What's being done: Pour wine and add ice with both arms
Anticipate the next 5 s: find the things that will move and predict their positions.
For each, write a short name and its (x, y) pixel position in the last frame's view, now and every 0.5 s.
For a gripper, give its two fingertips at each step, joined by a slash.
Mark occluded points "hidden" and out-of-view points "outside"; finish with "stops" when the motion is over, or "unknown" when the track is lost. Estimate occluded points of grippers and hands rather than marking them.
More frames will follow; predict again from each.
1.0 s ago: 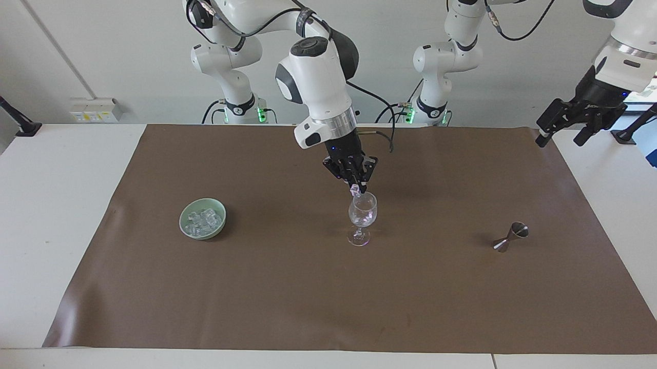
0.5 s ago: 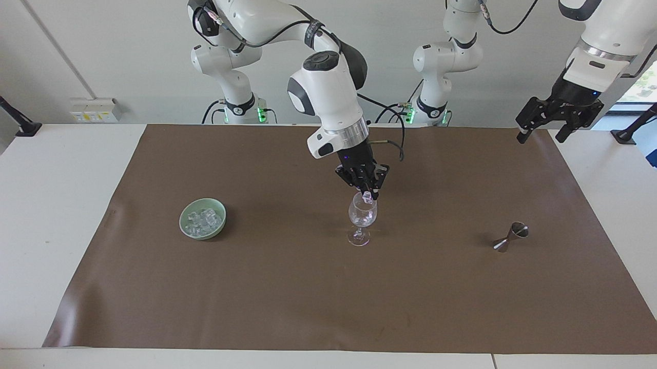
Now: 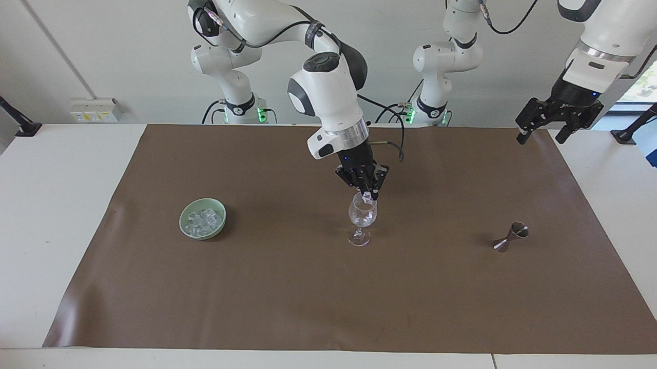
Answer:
clear ice cube: (366, 196) (366, 200) (362, 213) stops
robot's right gripper: (367, 197)/(375, 198) (366, 201)/(374, 202) (360, 200)/(379, 203) (354, 197)/(385, 201) (324, 196)/(357, 199) (251, 189)/(287, 193) (196, 172)/(230, 179) (162, 152)/(196, 161) (137, 147)/(172, 153) (136, 143)/(171, 150) (145, 145)/(180, 151)

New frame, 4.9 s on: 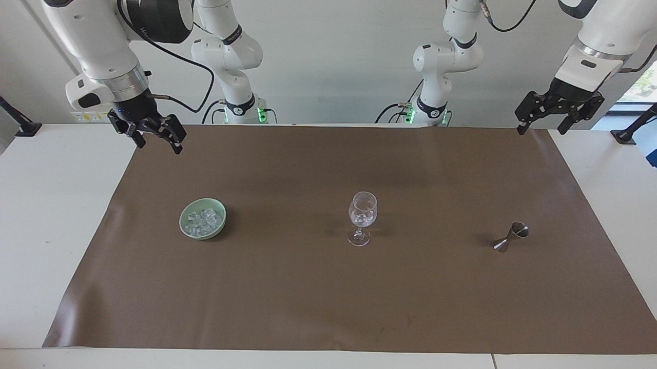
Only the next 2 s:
robot's left gripper: (523, 132)/(561, 130) (514, 120)/(553, 120) (519, 113)/(558, 113) (517, 112)/(555, 112) (514, 115)/(551, 115)
robot's right gripper: (143, 145)/(177, 151) (148, 143)/(184, 148) (163, 134)/(198, 140) stops

